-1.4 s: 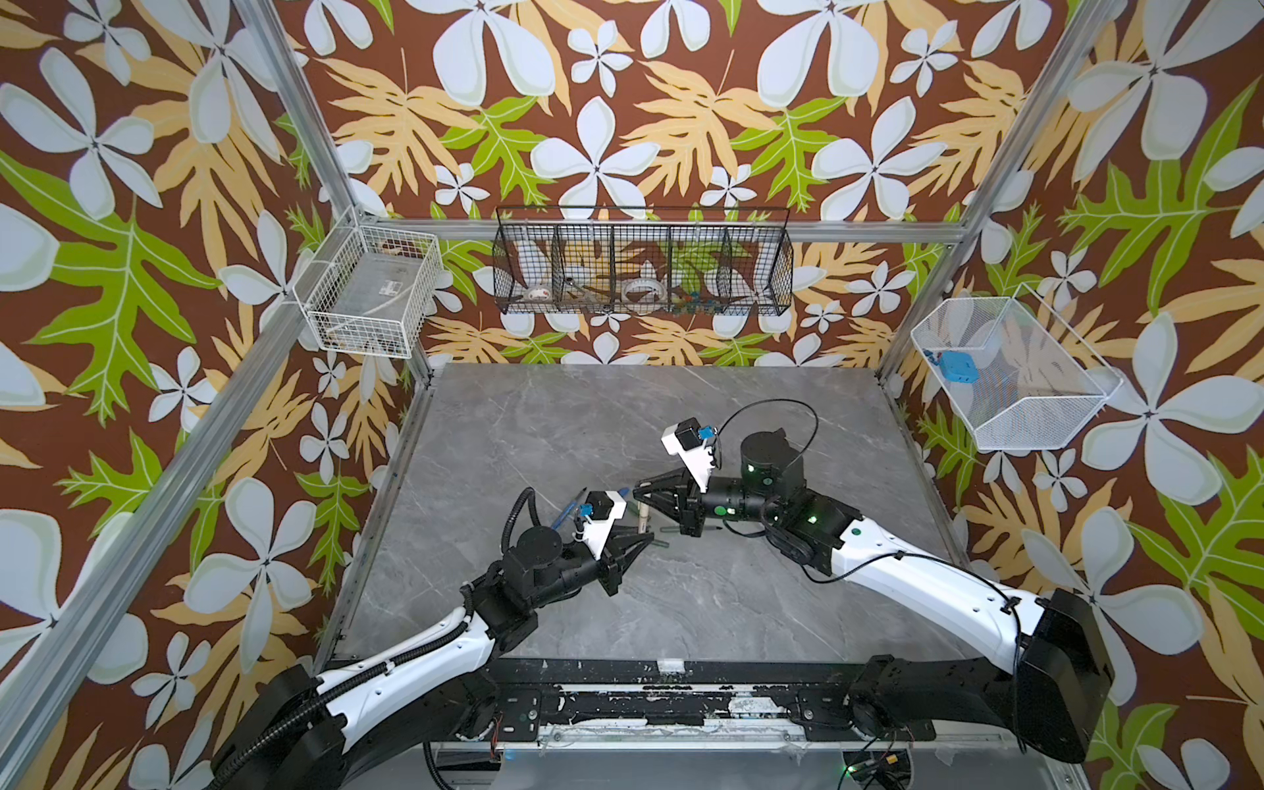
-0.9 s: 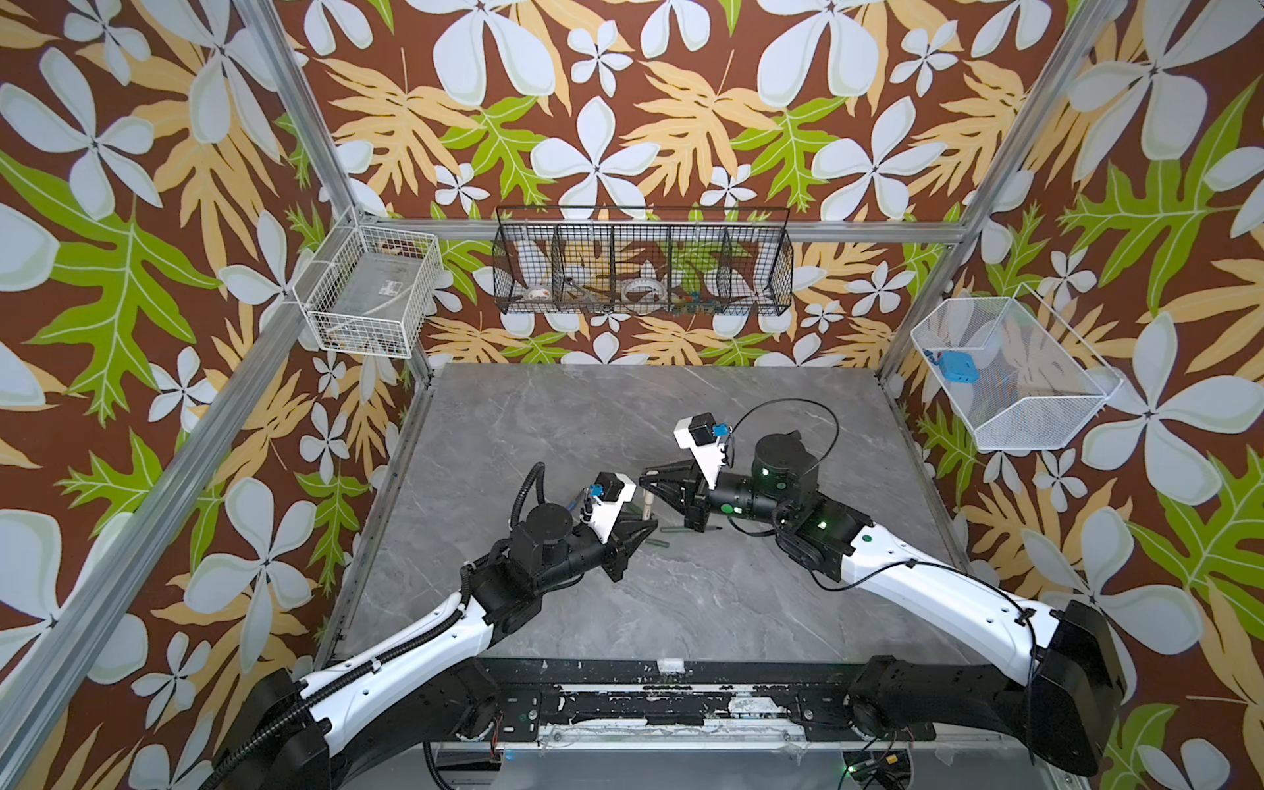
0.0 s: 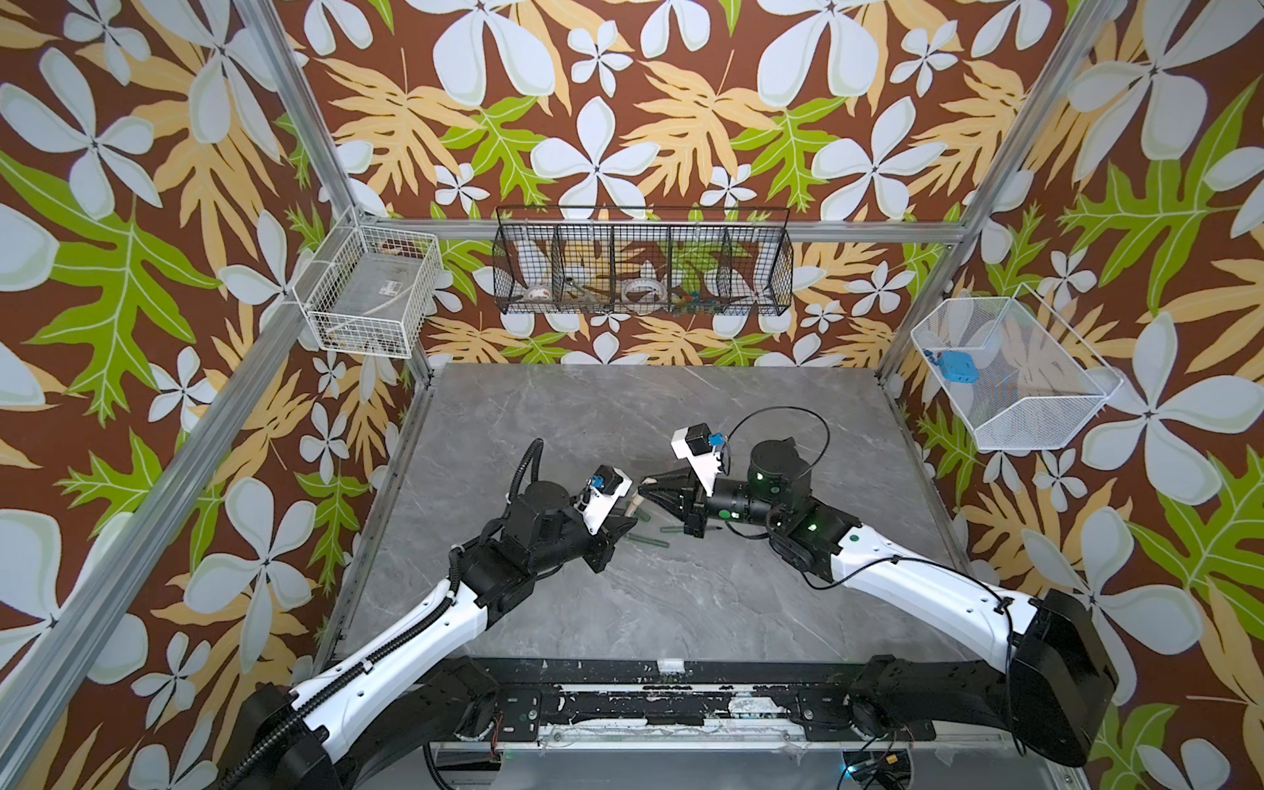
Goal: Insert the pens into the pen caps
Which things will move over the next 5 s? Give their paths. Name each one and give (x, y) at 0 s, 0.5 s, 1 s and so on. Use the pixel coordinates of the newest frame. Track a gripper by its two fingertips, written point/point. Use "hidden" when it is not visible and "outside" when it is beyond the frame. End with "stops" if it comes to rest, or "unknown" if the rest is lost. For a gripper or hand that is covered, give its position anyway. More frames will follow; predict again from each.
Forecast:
tan pen: (632, 510) (640, 508) (648, 507) (656, 506) (660, 512) (656, 496) (658, 500) (691, 493) (725, 487) (761, 490) (788, 496)
tan pen cap: (640, 492) (644, 489) (648, 487) (652, 484) (656, 488) (658, 472) (664, 476) (693, 469) (723, 461) (756, 465) (782, 473)
robot's left gripper: (629, 510)/(633, 515) (647, 511)/(651, 516) (661, 512)/(665, 516) (665, 521)/(669, 526) (670, 525)/(673, 530) (660, 504)/(664, 509) (662, 508)/(664, 513) (646, 486)/(656, 498) (608, 476)/(642, 493) (595, 491)/(633, 505) (591, 490)/(631, 504)
robot's right gripper: (639, 497)/(640, 495) (647, 489)/(649, 484) (669, 492)/(675, 470) (657, 498)/(663, 478) (645, 491)/(647, 485) (648, 478)/(649, 476) (655, 483)/(655, 481) (656, 468)/(656, 467) (694, 441)/(695, 440) (765, 466)/(768, 466) (780, 467)/(782, 467)

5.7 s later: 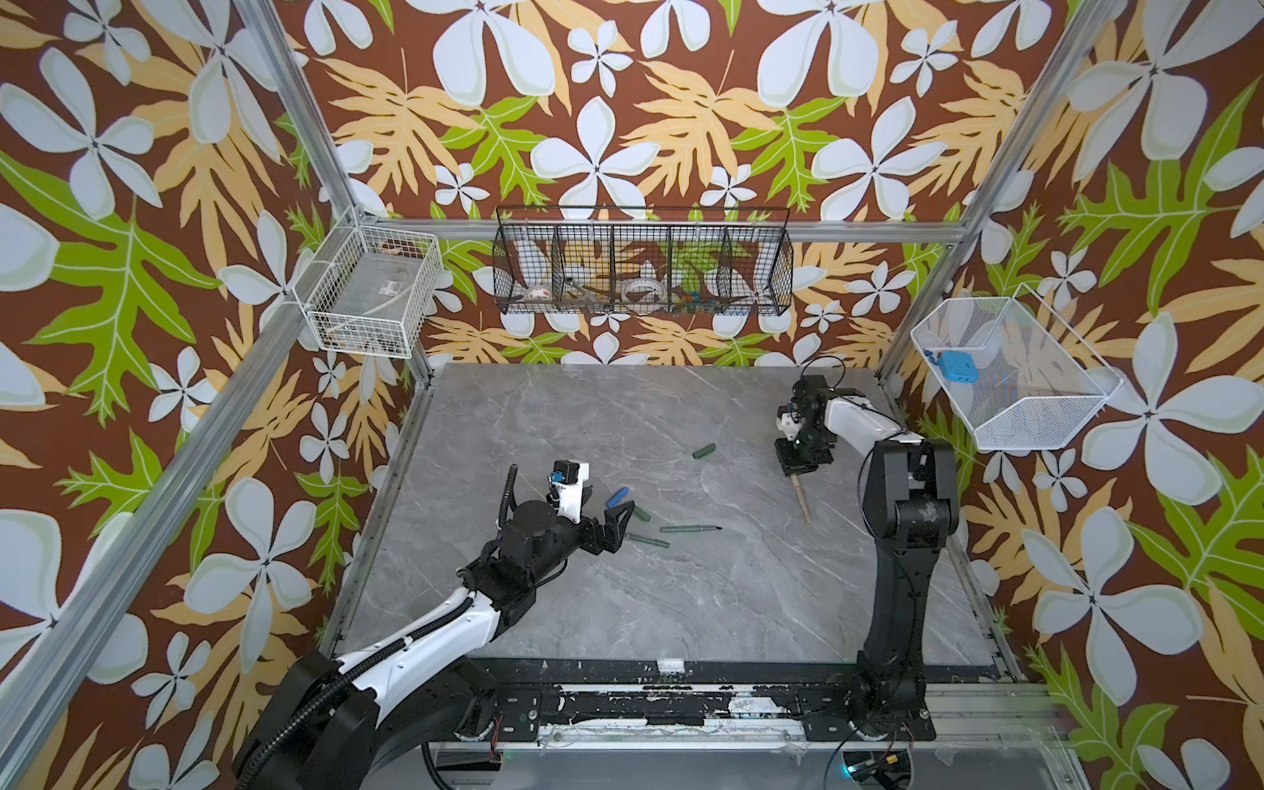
robot's left gripper: (592, 491)/(632, 505) (588, 490)/(629, 504) (576, 492)/(620, 506) (540, 489)/(589, 495) (541, 489)/(590, 494) (538, 487)/(588, 492) (509, 492)/(560, 487) stops
robot's right gripper: (788, 475)/(791, 474) (786, 466)/(801, 464) (757, 451)/(776, 448) (658, 506)/(677, 497) (643, 518)/(662, 510) (636, 530)/(651, 517) (619, 538)/(630, 522) (617, 538)/(627, 521) (618, 540)/(626, 524) stops

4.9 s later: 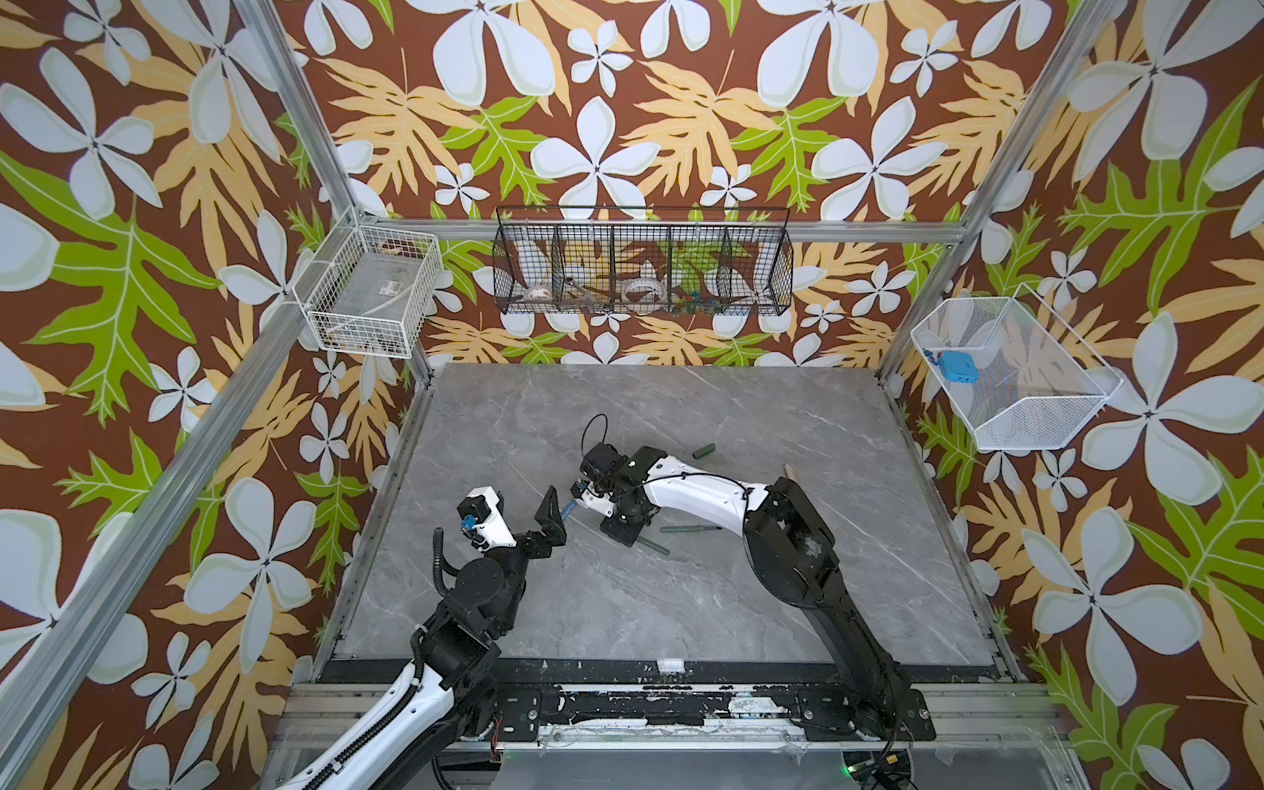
green pen: (640, 539) (658, 523) (661, 509) (663, 492) (654, 502) (652, 504) (652, 508) (650, 510) (645, 502) (628, 491) (614, 488)
robot's left gripper: (502, 496)/(553, 490) (523, 492)/(574, 493) (586, 494)/(627, 513) (631, 509)/(658, 538) (646, 517)/(665, 541) (655, 523)/(665, 539) (657, 525)/(666, 539) (660, 529)/(665, 536) (658, 523)/(661, 527) (637, 508)/(641, 511) (623, 503)/(628, 505)
robot's right gripper: (623, 533)/(624, 532) (635, 505)/(635, 505) (654, 479)/(655, 479) (662, 468)/(662, 468) (649, 483)/(650, 482) (647, 488)/(648, 487) (649, 490)/(649, 489) (646, 491)/(647, 491) (649, 495)/(654, 486) (663, 464)/(680, 455) (636, 503)/(654, 493)

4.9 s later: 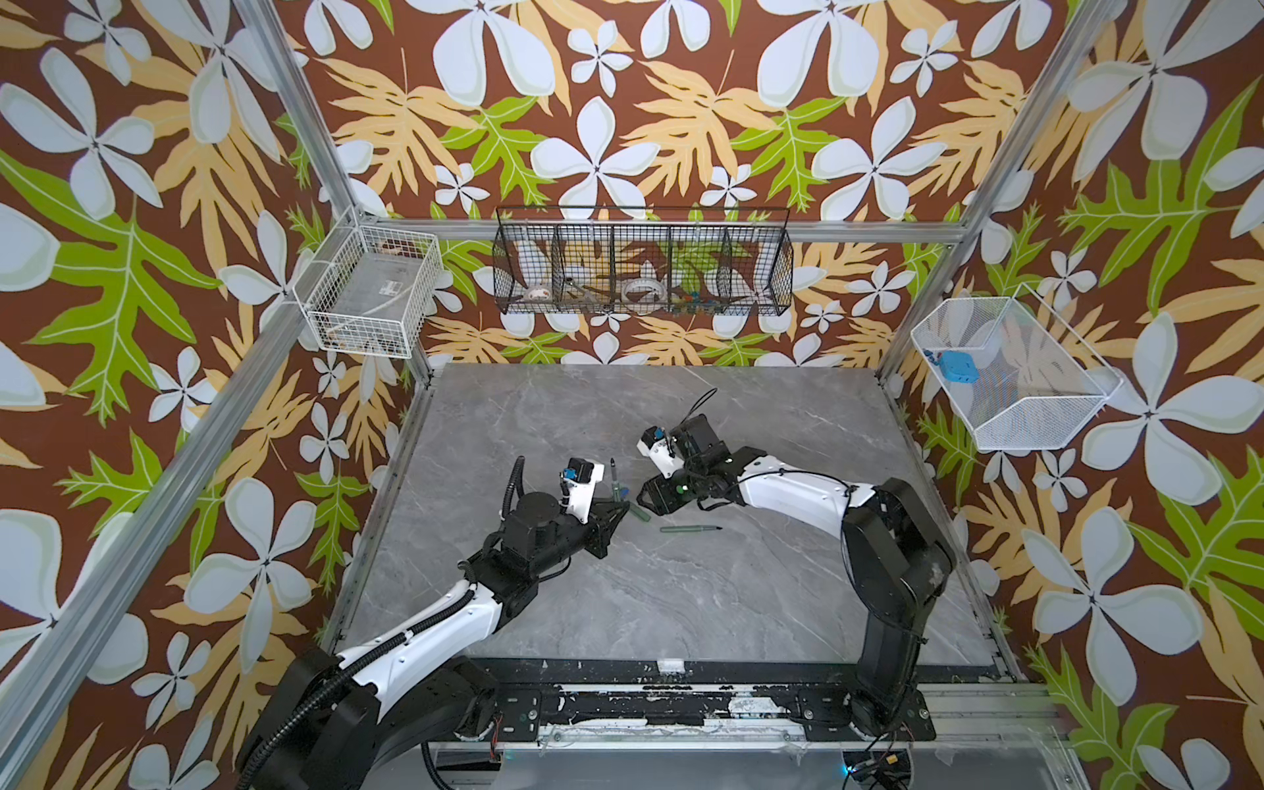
green pen: (614, 488) (612, 488) (612, 488) (612, 488) (612, 488) (611, 489) (611, 489) (612, 491) (620, 495) (628, 500) (632, 508)
green pen cap: (638, 512) (638, 512) (638, 512) (638, 512) (638, 511) (637, 508) (636, 505) (638, 502) (650, 492) (662, 482) (670, 466)
robot's right gripper: (639, 501)/(656, 491) (628, 512)/(645, 501) (629, 516)/(646, 504) (625, 511)/(640, 499) (635, 509)/(650, 497) (635, 516)/(652, 504) (639, 515)/(650, 505) (643, 511)/(648, 506) (655, 499)/(658, 497) (659, 486)/(661, 484) (668, 468)/(669, 467)

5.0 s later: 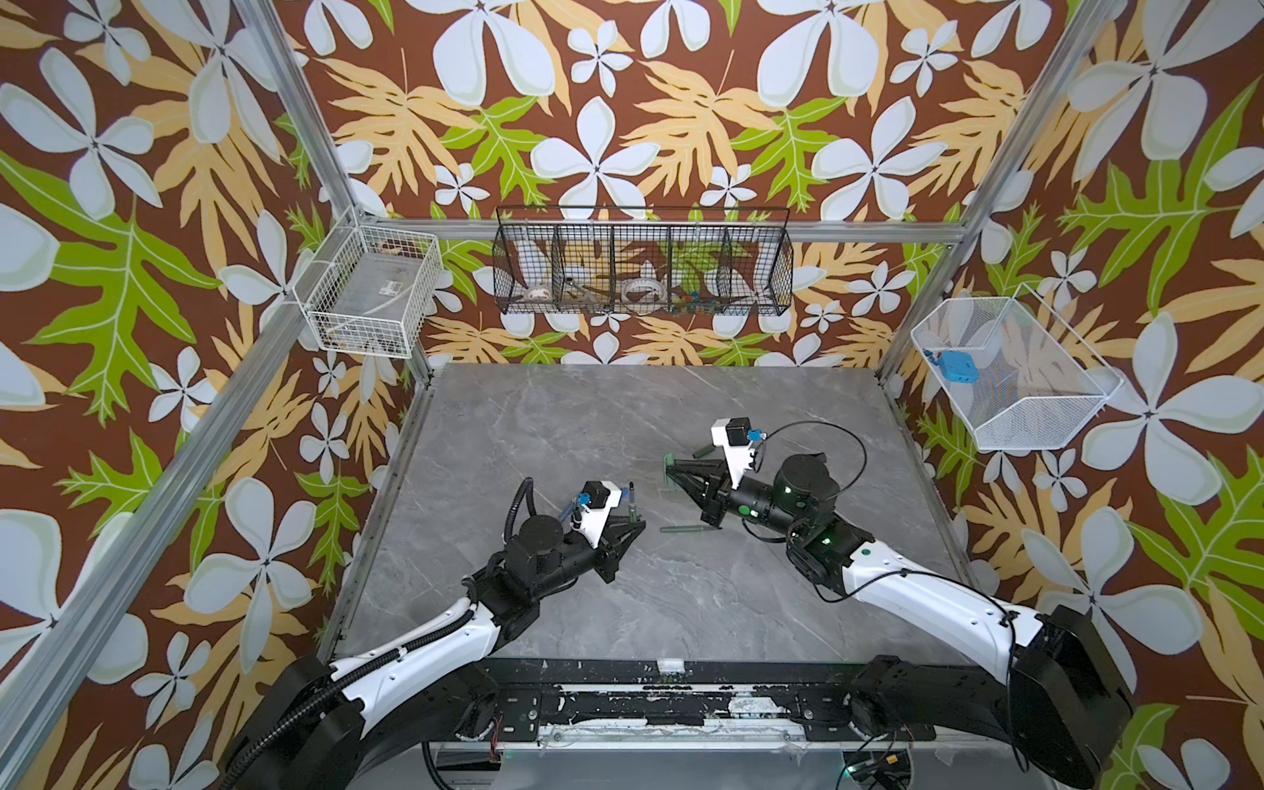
green pen cap: (670, 466) (660, 464) (647, 464) (635, 464) (630, 466) (627, 469) (627, 473) (630, 475) (633, 477) (631, 481) (624, 482)
robot's right gripper: (668, 468)/(669, 467) (659, 464)/(660, 462) (641, 466)/(642, 465) (633, 467)/(633, 465) (628, 464)/(629, 463) (627, 470)/(627, 469) (626, 475)/(626, 473) (626, 481)/(627, 478) (630, 483)/(632, 477) (629, 486)/(631, 479) (625, 492)/(627, 486)

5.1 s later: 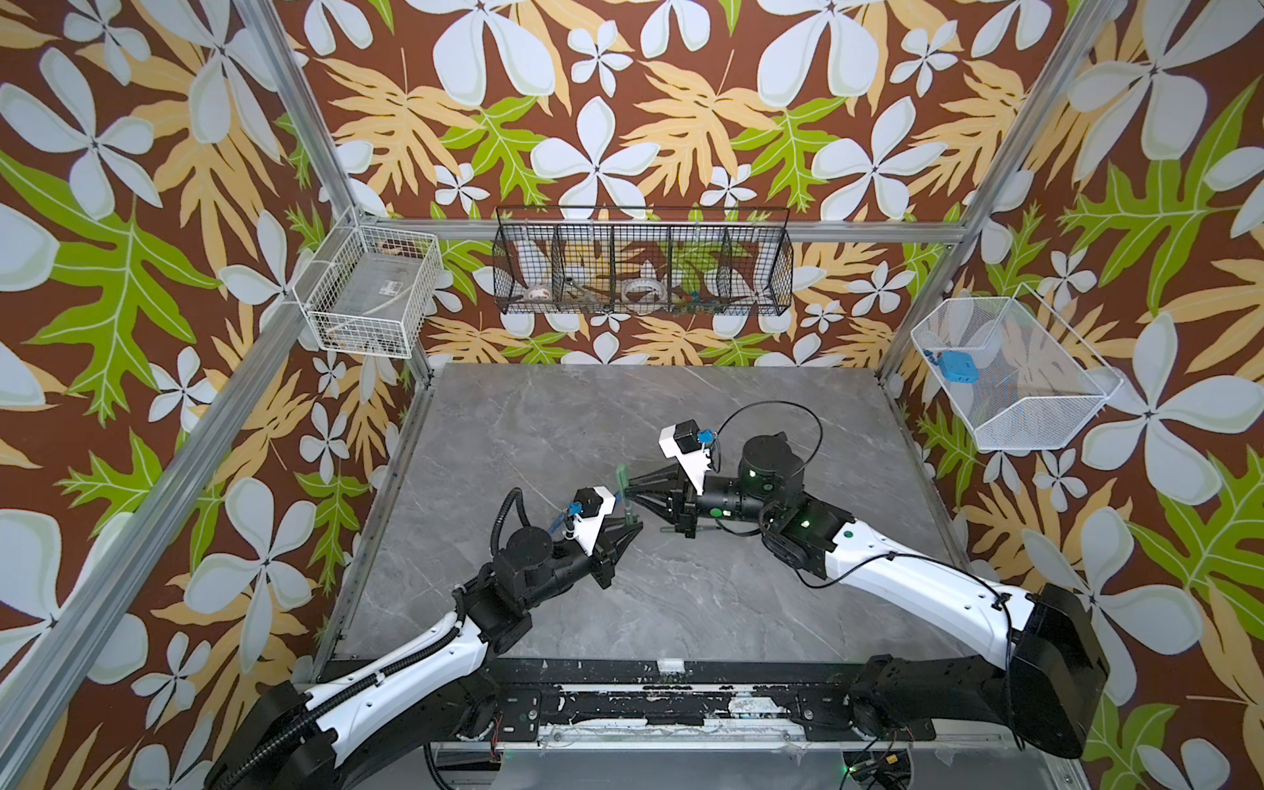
green pen cap: (622, 482) (630, 512) (648, 525) (643, 542) (646, 541) (646, 541) (646, 539) (644, 521) (641, 499) (639, 477) (636, 454)
robot's right gripper: (626, 493)/(627, 487) (639, 494)/(642, 486) (650, 468)/(663, 456) (656, 505)/(673, 497) (641, 535)/(657, 525) (640, 546)/(654, 534) (647, 541)/(653, 536) (645, 523)/(649, 520) (651, 485)/(654, 482) (653, 457)/(656, 453) (635, 456)/(636, 452)

